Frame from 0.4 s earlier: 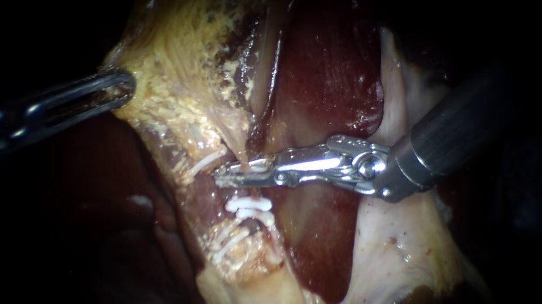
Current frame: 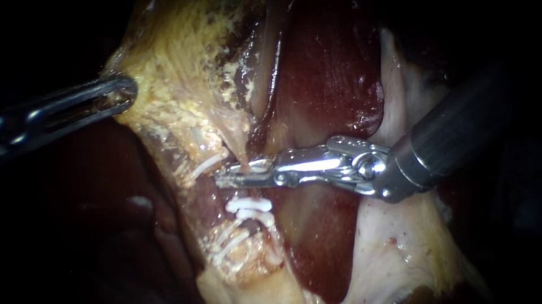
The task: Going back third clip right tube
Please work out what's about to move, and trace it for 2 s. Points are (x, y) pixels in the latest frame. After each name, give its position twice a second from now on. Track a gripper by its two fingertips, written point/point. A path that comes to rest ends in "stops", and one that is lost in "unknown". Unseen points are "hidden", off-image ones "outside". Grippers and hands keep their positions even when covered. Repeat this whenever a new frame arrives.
white surgical clip: (240, 177) (240, 177) (240, 177) (240, 177) (252, 175)
yellowish gallbladder: (193, 77) (193, 77) (194, 78) (194, 78) (211, 83)
left gripper: (135, 84)/(134, 95) (136, 86)/(135, 96) (136, 86)/(135, 96) (136, 86)/(135, 96) (161, 97)/(159, 108)
right gripper: (217, 173)/(215, 181) (223, 176)/(228, 205) (259, 167)/(263, 212) (311, 146)/(316, 203) (319, 138)/(324, 197)

